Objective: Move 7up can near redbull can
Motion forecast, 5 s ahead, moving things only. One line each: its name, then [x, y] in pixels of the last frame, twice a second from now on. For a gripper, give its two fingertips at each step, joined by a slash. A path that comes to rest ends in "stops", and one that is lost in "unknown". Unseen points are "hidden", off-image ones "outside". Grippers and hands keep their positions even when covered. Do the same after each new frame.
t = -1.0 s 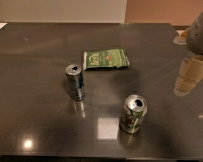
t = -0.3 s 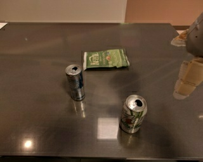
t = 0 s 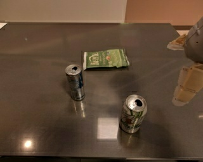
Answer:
white and green 7up can: [133, 114] [133, 114] [133, 114] [133, 114] [133, 114] [133, 114] [133, 113] [126, 103] [114, 91] [108, 90] [102, 88]
robot gripper: [167, 47]/[174, 103] [159, 57]/[170, 118] [145, 69]/[158, 132] [137, 77]/[148, 140] [132, 83]/[142, 141] [128, 89]/[136, 135] [127, 97]/[130, 121] [120, 86]/[122, 110] [110, 74]/[109, 98] [105, 73]/[103, 95] [99, 72]/[97, 93]

